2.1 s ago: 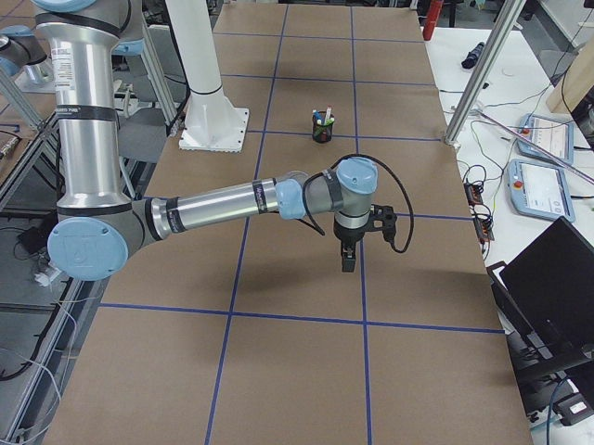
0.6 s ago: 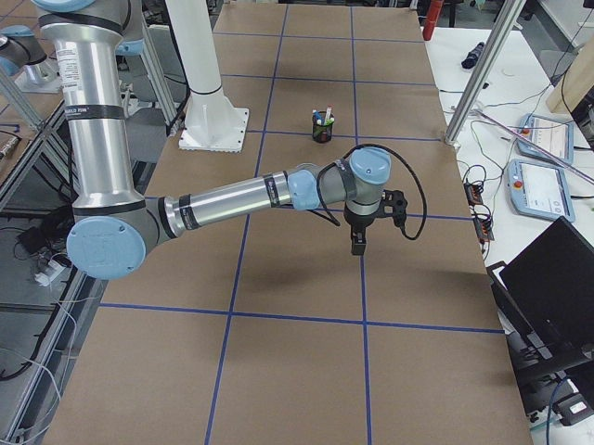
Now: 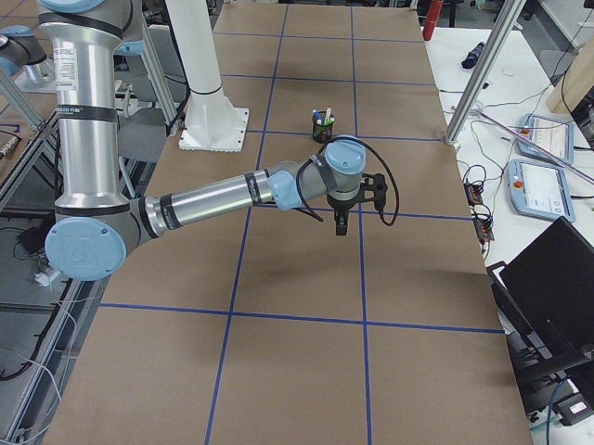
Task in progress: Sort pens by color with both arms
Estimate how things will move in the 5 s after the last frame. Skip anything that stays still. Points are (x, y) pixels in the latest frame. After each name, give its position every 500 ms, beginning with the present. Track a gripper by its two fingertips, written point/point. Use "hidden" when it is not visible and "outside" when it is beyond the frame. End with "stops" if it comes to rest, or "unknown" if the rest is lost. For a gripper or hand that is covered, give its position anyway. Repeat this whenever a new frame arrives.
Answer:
robot's right gripper: (340, 203)/(340, 232) (333, 148)/(329, 172) (323, 103)/(315, 122) (317, 88)/(309, 106) (316, 97)/(308, 113) (317, 106)/(311, 120) (316, 110)/(313, 120) (317, 109)/(314, 118) (318, 109)/(316, 118) (319, 110)/(317, 118) (319, 110)/(318, 113)

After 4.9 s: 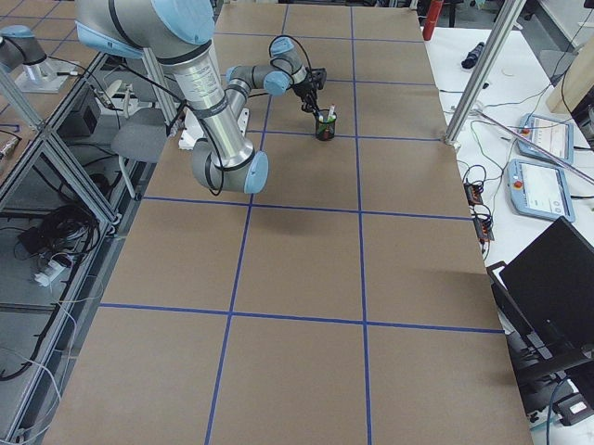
blue pen: (324, 122) (324, 110) (324, 97) (338, 98) (367, 116) (386, 133) (400, 149) (391, 152) (383, 155) stops
robot's left gripper: outside/(334, 3) outside/(334, 3) outside/(334, 3) outside/(333, 4) outside/(333, 3) outside/(334, 3) outside/(334, 3) outside/(334, 3) (340, 3)/(338, 8) (343, 26)/(344, 31) (339, 57)/(342, 64)
robot's right gripper: (318, 111)/(318, 114) (320, 99)/(319, 103) (316, 84)/(316, 87) (334, 82)/(333, 86) (371, 113)/(370, 117) (395, 141)/(395, 145) (388, 140)/(388, 143) (380, 141)/(380, 145) (370, 132)/(370, 147) (364, 126)/(363, 147) (363, 148)/(360, 170)

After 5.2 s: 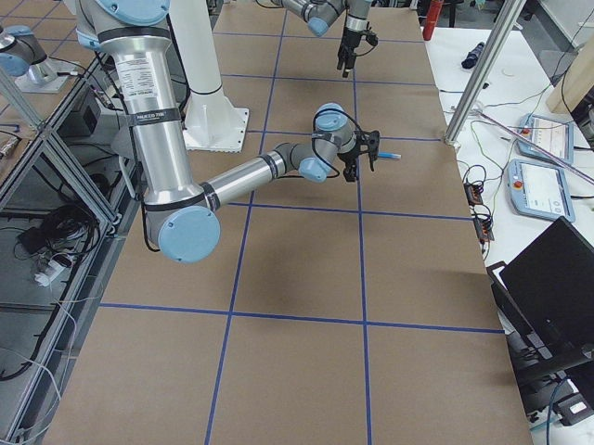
white marker with red cap: hidden (329, 120) (329, 120) (329, 120) (330, 119) (331, 116) (332, 113) (337, 108) (356, 98) (372, 94) (383, 111)
robot's left gripper: (339, 69)/(344, 76) (338, 89)/(344, 96) (334, 96)/(340, 101) (331, 101)/(335, 105) (331, 103)/(334, 106) (331, 105)/(335, 107) (333, 105)/(334, 106) (336, 92)/(337, 93) (356, 76)/(357, 76) (374, 84)/(376, 84) (378, 105)/(380, 106)
robot's right gripper: (360, 155)/(357, 178) (352, 160)/(349, 184) (352, 161)/(348, 186) (354, 162)/(350, 187) (354, 163)/(350, 187) stops

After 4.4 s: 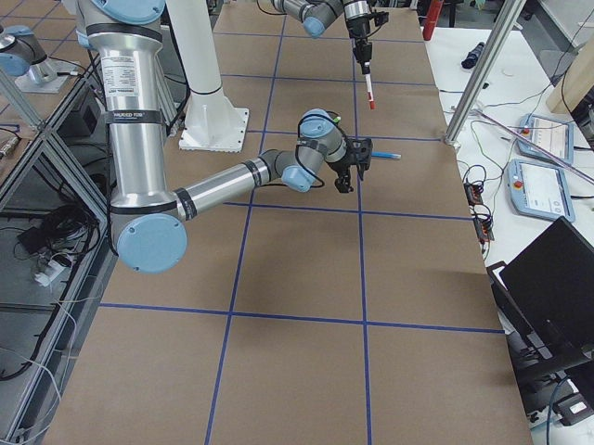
white marker with red cap: (369, 90) (380, 107) (391, 123) (394, 128) (391, 133) (387, 139) stops
robot's left gripper: (371, 79)/(373, 78) (377, 100)/(379, 100) (382, 116)/(383, 117) (386, 121)/(387, 122) (386, 123)/(387, 124) (382, 120)/(387, 126) (386, 105)/(392, 111) (385, 75)/(390, 79) (376, 43)/(380, 47) (371, 28)/(372, 33) (367, 25)/(368, 30)
robot's right gripper: (356, 166)/(352, 190) (357, 166)/(353, 191) (356, 167)/(352, 191) (356, 168)/(352, 192) (355, 170)/(351, 193) (355, 170)/(351, 193) (358, 157)/(353, 181) (361, 129)/(352, 151) (354, 98)/(343, 117) (344, 99)/(337, 116) (345, 109)/(341, 125)

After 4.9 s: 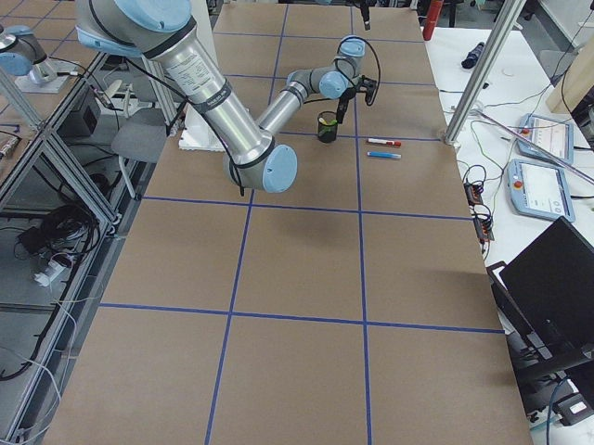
green pen: (330, 127) (330, 127) (330, 127) (330, 127) (330, 127) (330, 127) (335, 119) (339, 111) (344, 103) (361, 103) (381, 106)
robot's left gripper: (367, 25)/(368, 30) (363, 20)/(363, 25) (360, 20)/(361, 25) (360, 20)/(360, 25) (360, 19)/(360, 24) stops
robot's right gripper: (345, 109)/(341, 124) (346, 107)/(342, 122) (347, 107)/(343, 121) (346, 111)/(342, 124) (344, 115)/(341, 124) (341, 117)/(339, 124) (340, 118)/(338, 123) (342, 113)/(341, 117) (354, 90)/(353, 94) (371, 84)/(371, 87) (388, 89)/(388, 92)

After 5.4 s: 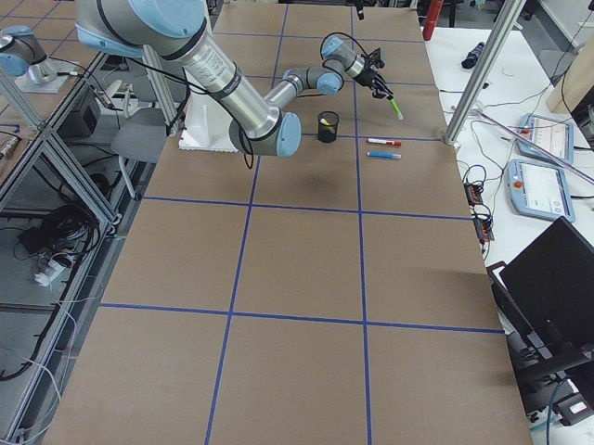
green pen: (395, 108) (396, 115) (396, 118) (394, 122) (380, 133) (379, 137) (379, 140) hidden hidden hidden hidden
robot's left gripper: (361, 17)/(362, 21) (361, 18)/(362, 22) (362, 18)/(363, 22) (362, 18)/(363, 22) (362, 18)/(363, 22) (364, 19)/(366, 23) (364, 29)/(369, 33) (351, 54)/(357, 62) (341, 83)/(348, 94) (331, 105)/(339, 119) (324, 110)/(333, 124)
robot's right gripper: (392, 96)/(393, 99) (393, 103)/(393, 106) (393, 109)/(393, 111) (393, 109)/(393, 111) (392, 106)/(393, 111) (392, 90)/(393, 103) (397, 81)/(395, 99) (391, 109)/(387, 131) (386, 144)/(385, 169) (383, 154)/(382, 178) (383, 154)/(382, 179)

